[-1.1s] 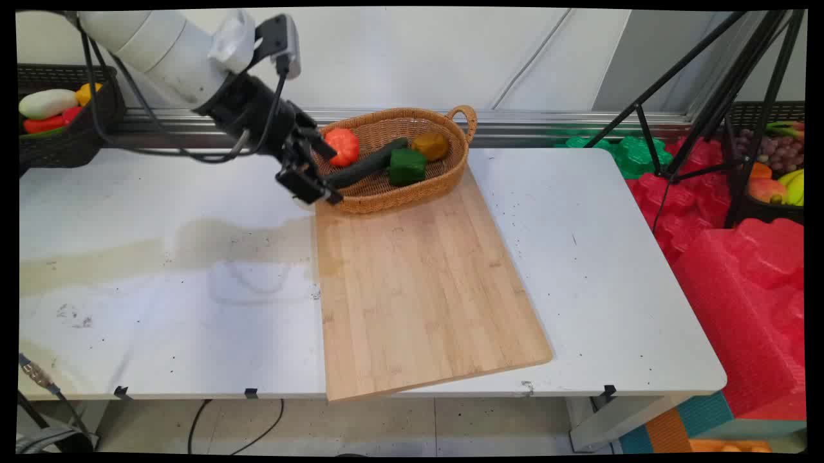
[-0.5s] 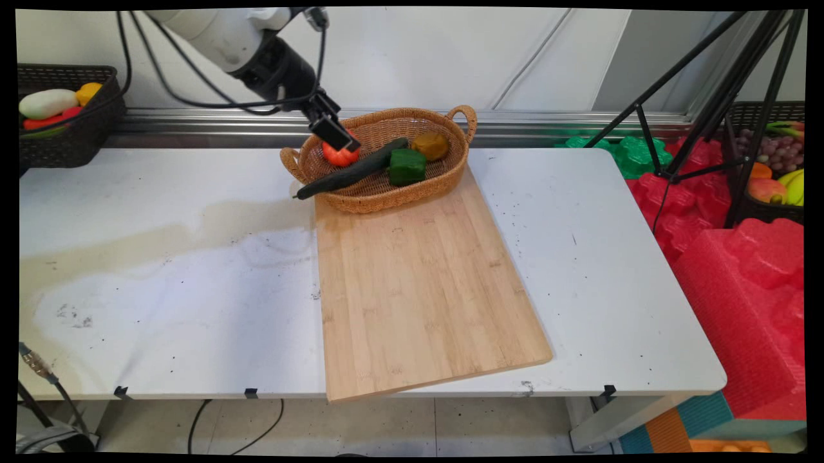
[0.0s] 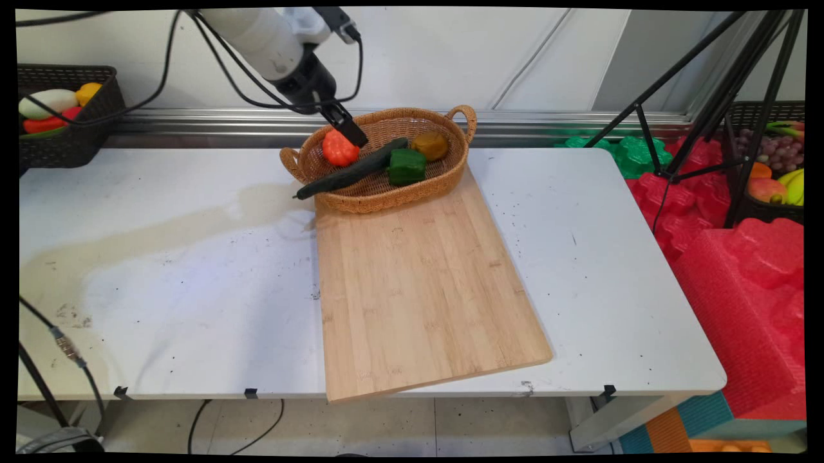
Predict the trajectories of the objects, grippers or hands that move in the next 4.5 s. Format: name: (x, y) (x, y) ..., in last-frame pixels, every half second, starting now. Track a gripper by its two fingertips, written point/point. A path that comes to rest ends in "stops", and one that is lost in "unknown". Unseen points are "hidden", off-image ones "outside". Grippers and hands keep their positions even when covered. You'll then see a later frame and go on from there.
dark green cucumber: (354, 171) (354, 171) (354, 171) (352, 168) (352, 162) (362, 167) (373, 172) (386, 184) (403, 210) (415, 228)
black robot gripper: (363, 144)/(362, 138) (367, 163)/(361, 153) (370, 174)/(362, 161) (367, 169)/(360, 159) (363, 160)/(358, 151) (374, 169)/(369, 158) (384, 177)/(379, 165) (396, 193)/(391, 179) (410, 222)/(407, 208) (420, 241)/(417, 227)

